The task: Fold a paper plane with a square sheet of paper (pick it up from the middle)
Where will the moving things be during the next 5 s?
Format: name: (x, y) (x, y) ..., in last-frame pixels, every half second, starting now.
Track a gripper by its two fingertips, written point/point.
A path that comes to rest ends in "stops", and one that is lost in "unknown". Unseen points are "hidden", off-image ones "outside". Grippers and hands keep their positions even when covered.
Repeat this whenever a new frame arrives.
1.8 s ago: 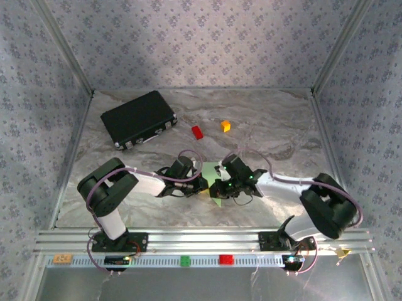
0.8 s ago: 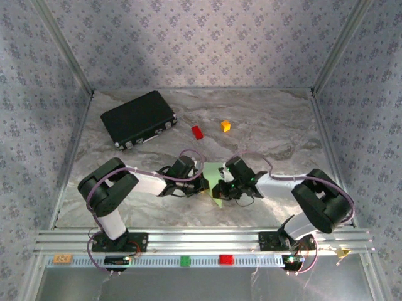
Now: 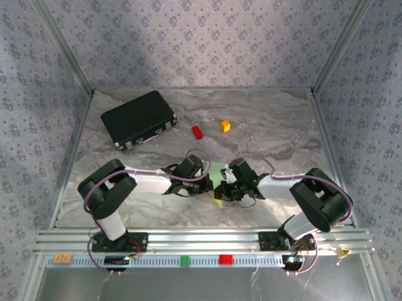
robot's left gripper: (212, 188)/(212, 188) (206, 182)/(206, 181) (199, 175)/(199, 175) (208, 182)/(208, 182) (205, 183)/(205, 183) (199, 176)/(199, 176) (208, 182)/(208, 182) stops
robot's right gripper: (214, 197)/(214, 197) (214, 197)/(215, 197) (215, 196)/(215, 196) (216, 196)/(216, 196) (216, 196)/(216, 196) (216, 196)/(216, 196) (216, 196)/(216, 196) (213, 190)/(213, 190) (213, 194)/(213, 194) (223, 205)/(223, 205) (232, 202)/(234, 202)

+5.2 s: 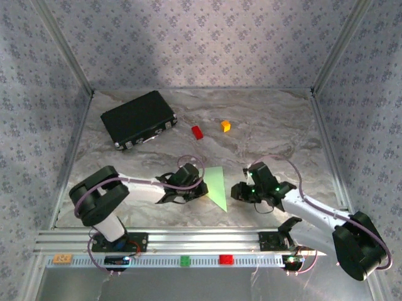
light green paper sheet: (214, 186) (214, 186) (214, 186) (214, 186) (215, 185) (215, 185) (212, 184) (208, 183) (207, 182) stops
robot's left gripper: (206, 190)/(206, 190) (197, 184)/(205, 181) (195, 185)/(203, 181) (195, 185)/(205, 180) (201, 181)/(210, 176) (208, 177)/(210, 176) (201, 177)/(201, 177) (202, 176)/(204, 174) (204, 174)/(206, 173) stops
robot's right gripper: (232, 194)/(236, 195) (223, 190)/(228, 191) (222, 189)/(224, 190) (226, 187)/(227, 188) (226, 187)/(227, 188) (226, 187)/(228, 188) (227, 182)/(235, 183) (220, 193)/(230, 186) (217, 197)/(223, 189) (216, 194)/(221, 188) (216, 194)/(221, 188)

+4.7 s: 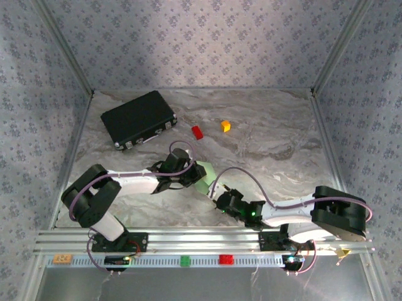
robot's left gripper: (205, 174)/(206, 173) (206, 173)/(206, 173) (206, 173)/(206, 173) (206, 173)/(206, 173) (199, 176)/(208, 170) (192, 173)/(201, 167) (194, 172)/(198, 169) (199, 176)/(201, 175) stops
robot's right gripper: (216, 193)/(220, 188) (216, 194)/(221, 188) (217, 192)/(220, 189) (218, 191)/(220, 189) (218, 191)/(219, 190) (215, 192)/(216, 191) (213, 190)/(214, 189) (209, 189)/(210, 189) stops

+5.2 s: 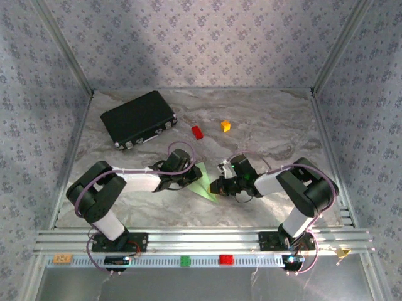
robot's right gripper: (208, 191)/(208, 191) (208, 191)/(208, 191) (208, 191)/(208, 191) (208, 191)/(208, 191) (208, 190)/(209, 190) (210, 194)/(211, 194) (212, 196)/(213, 197) (213, 197)/(214, 198) (214, 199)/(215, 199) (216, 201)/(217, 201) (217, 203)/(218, 203)

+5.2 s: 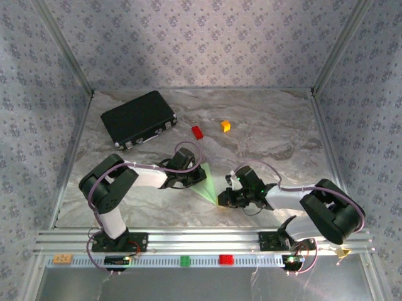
robot's right gripper: (217, 203)/(218, 203) (219, 205)/(219, 205) (223, 198)/(223, 198) (208, 190)/(208, 190) (205, 193)/(205, 193) (210, 197)/(210, 197) (217, 205)/(217, 205) (221, 206)/(221, 206) (207, 189)/(207, 189) (206, 189)/(206, 189) (209, 192)/(210, 192)

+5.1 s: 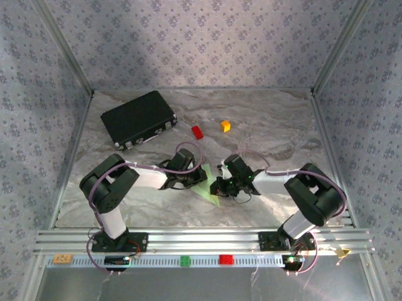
robot's left gripper: (206, 178)/(206, 178) (206, 178)/(206, 178) (206, 178)/(206, 178) (206, 178)/(206, 178) (206, 178)/(206, 178) (207, 178)/(207, 178) (208, 186)/(208, 186) (206, 184)/(206, 184) (208, 183)/(208, 183) (206, 180)/(206, 180) (199, 172)/(199, 172)
robot's right gripper: (210, 193)/(210, 193) (212, 194)/(213, 194) (215, 200)/(215, 200) (213, 190)/(213, 190) stops

